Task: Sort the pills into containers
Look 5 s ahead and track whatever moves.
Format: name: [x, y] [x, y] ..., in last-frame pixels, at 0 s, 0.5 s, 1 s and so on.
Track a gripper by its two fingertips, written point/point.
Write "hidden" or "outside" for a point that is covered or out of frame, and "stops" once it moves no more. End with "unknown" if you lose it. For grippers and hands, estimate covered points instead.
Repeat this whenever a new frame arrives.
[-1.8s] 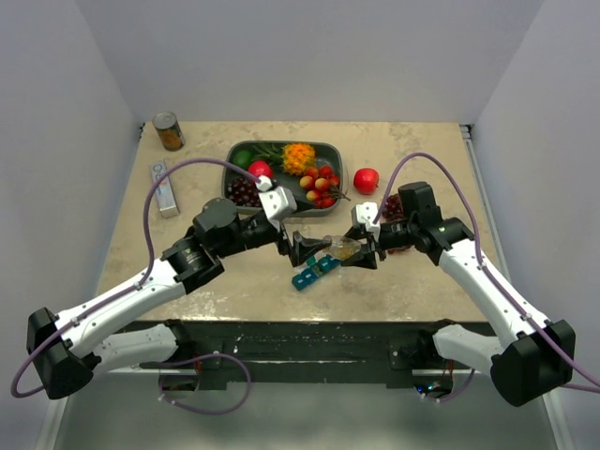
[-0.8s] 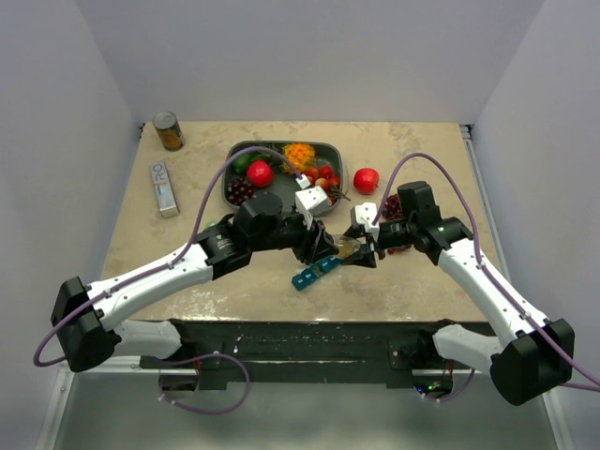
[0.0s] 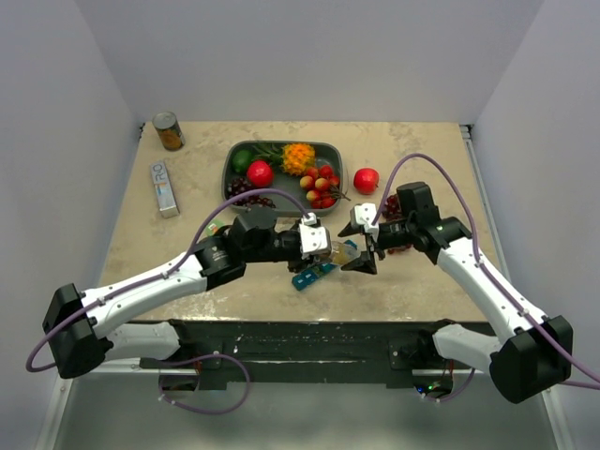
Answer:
clear pill bottle: [338, 252] [281, 251] hidden [232, 269] stops
robot's left gripper: [328, 242]/[331, 258] [273, 241]/[283, 251] [239, 249]/[253, 253] [221, 263]/[236, 262] [219, 264]/[234, 262] [222, 256]/[245, 253] [248, 251]/[268, 255] [281, 244]/[289, 247] [294, 246]/[297, 246] [308, 247]/[310, 247] [310, 247]/[311, 248]
robot's right gripper: [341, 267]/[338, 238] [346, 266]/[345, 231] [346, 260]/[348, 226] [345, 255]/[349, 222] [344, 254]/[349, 222] [344, 255]/[348, 223] [345, 261]/[347, 229] [343, 275]/[332, 252] [339, 269]/[329, 248] [336, 265]/[329, 251] [335, 265]/[329, 252]

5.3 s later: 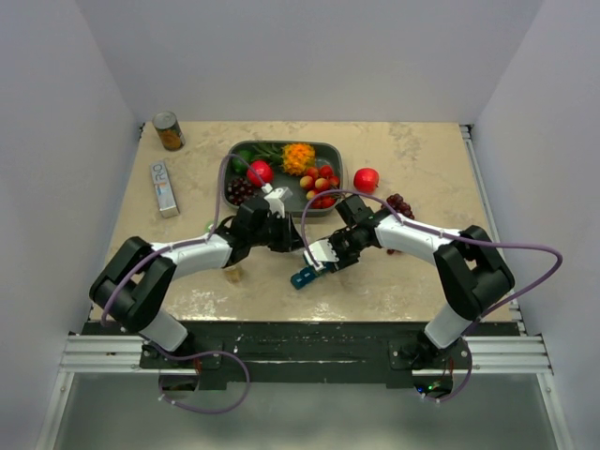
robot's left gripper: [302, 243]/[305, 243] [297, 247]/[299, 247] [307, 247]/[307, 247] [314, 260]/[314, 260] [322, 262]/[322, 262] [317, 249]/[317, 249] [319, 269]/[319, 269] [315, 265]/[315, 265] [312, 260]/[312, 260] [317, 260]/[317, 260] [319, 259]/[319, 259]
robot's right gripper: [335, 264]/[329, 253] [334, 264]/[329, 253] [334, 264]/[329, 253] [334, 264]/[328, 253] [333, 264]/[328, 253] [333, 264]/[327, 252] [333, 263]/[327, 252] [332, 264]/[325, 248] [339, 255]/[334, 234] [343, 240]/[343, 240] [343, 240]/[343, 240]

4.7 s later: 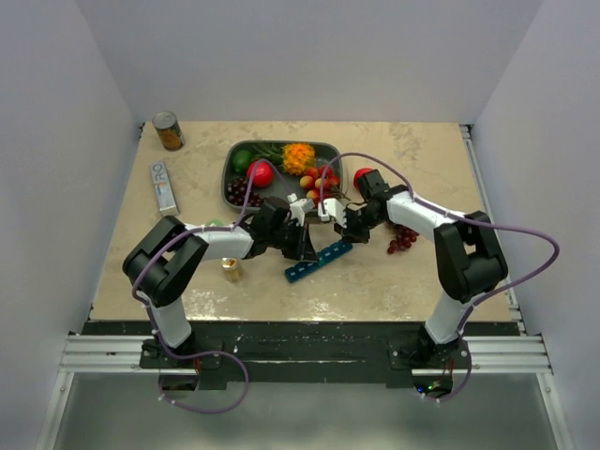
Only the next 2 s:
robot's left gripper: [318, 259]/[318, 259] [319, 259]/[319, 259] [319, 259]/[319, 259] [316, 254]/[322, 255] [269, 196]/[293, 212]
robot's right gripper: [344, 244]/[344, 244] [345, 240]/[345, 240] [346, 243]/[346, 243] [348, 234]/[349, 231] [375, 208]/[399, 177]

